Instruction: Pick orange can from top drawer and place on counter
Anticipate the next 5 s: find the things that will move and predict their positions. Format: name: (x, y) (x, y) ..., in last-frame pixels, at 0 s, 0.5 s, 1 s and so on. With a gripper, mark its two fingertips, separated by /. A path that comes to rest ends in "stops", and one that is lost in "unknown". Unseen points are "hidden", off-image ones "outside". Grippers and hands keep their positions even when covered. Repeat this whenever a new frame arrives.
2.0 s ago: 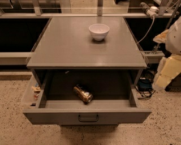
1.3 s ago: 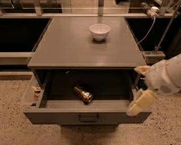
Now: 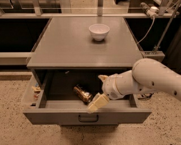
robot gripper: (88, 111)/(98, 76) (87, 110)/(99, 76) (82, 105)/(97, 74) (77, 101)/(94, 72) (77, 101)/(94, 73) (74, 101)/(92, 74) (73, 101)/(90, 76) (74, 103)/(90, 79) (75, 101)/(88, 83) (76, 100)/(87, 85) (76, 99)/(86, 86)

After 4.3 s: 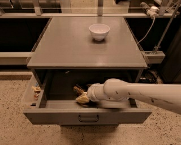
orange can: (83, 94) (83, 93) (82, 93) (87, 85) (94, 79) (101, 74) (105, 69) (99, 60) (91, 54) stops
robot gripper: (76, 100)/(87, 85) (76, 99)/(86, 86) (77, 98)/(87, 86) (83, 91)/(91, 78) (91, 86)/(98, 72) (98, 82)/(104, 67) (102, 77)/(108, 62) (97, 68)/(103, 53) (89, 61)/(95, 48) stops

